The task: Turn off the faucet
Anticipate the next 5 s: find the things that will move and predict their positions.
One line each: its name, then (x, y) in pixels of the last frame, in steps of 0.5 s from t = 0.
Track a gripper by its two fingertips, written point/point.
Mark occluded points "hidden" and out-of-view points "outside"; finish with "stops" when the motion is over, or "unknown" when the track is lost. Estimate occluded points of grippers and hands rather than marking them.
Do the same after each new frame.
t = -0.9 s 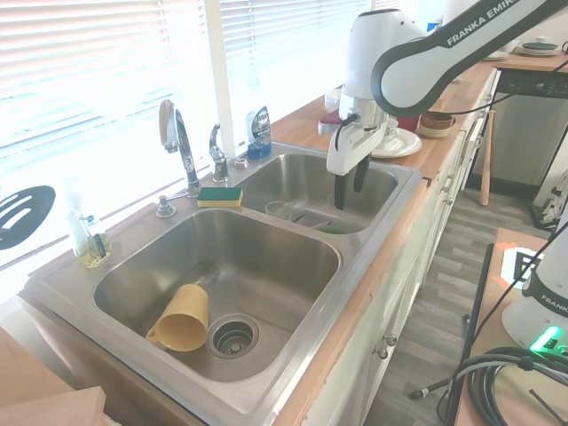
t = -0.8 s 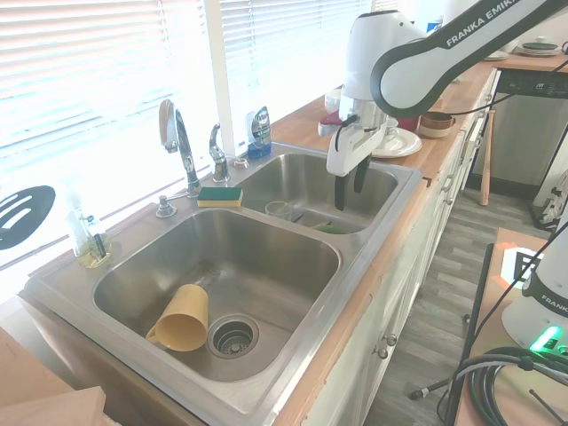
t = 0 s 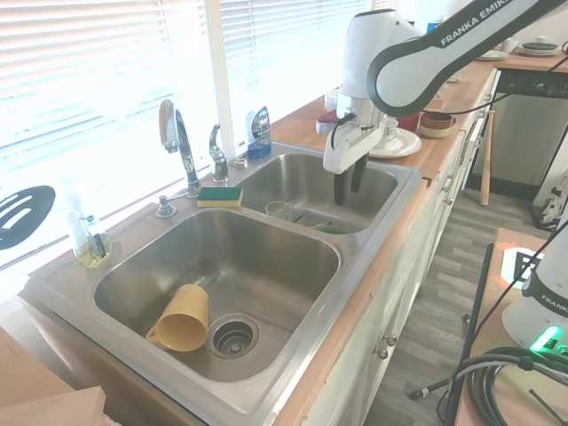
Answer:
chrome faucet lever handle: (216, 145) (216, 145) (216, 145) (216, 145) (216, 145) (216, 145) (217, 145) (220, 146) (223, 148) stops
robot gripper with black fingers: (340, 206)/(355, 192) (342, 201)/(349, 195) (323, 190)/(327, 189) (273, 164)/(276, 163) (249, 148)/(251, 147) (224, 132)/(226, 131) (213, 129)/(215, 129) (216, 136)/(219, 135) (222, 140)/(225, 140) (231, 144)/(234, 143) (238, 144)/(240, 143)

